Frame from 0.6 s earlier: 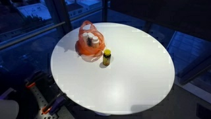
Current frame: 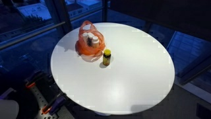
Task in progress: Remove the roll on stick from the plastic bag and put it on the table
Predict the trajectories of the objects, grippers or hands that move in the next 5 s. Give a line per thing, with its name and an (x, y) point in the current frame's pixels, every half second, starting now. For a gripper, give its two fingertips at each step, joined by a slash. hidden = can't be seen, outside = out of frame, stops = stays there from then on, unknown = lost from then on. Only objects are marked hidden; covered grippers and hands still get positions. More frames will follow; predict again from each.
gripper: (18, 3)/(9, 6) (28, 3)/(21, 5) (43, 2)/(36, 4) (60, 7)/(53, 7) (75, 13)/(69, 10) (82, 17)/(77, 13) (82, 17)/(76, 14) (86, 24)/(81, 19) (90, 30)/(85, 25) (90, 35)/(84, 29) (89, 38)/(83, 32)

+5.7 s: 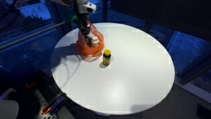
white roll-on stick: (87, 40) (87, 32) (92, 25) (103, 27) (109, 37) (109, 46) (107, 50) (106, 51) stops
gripper: (86, 38)/(84, 36) (87, 31)/(85, 28) (93, 21)/(90, 19) (106, 22)/(104, 20) (112, 34)/(110, 31) (111, 44)/(109, 41) (108, 48)/(107, 45) (107, 49)/(105, 46) (108, 47)/(103, 40) (102, 35)/(96, 29) (94, 20)/(85, 16)

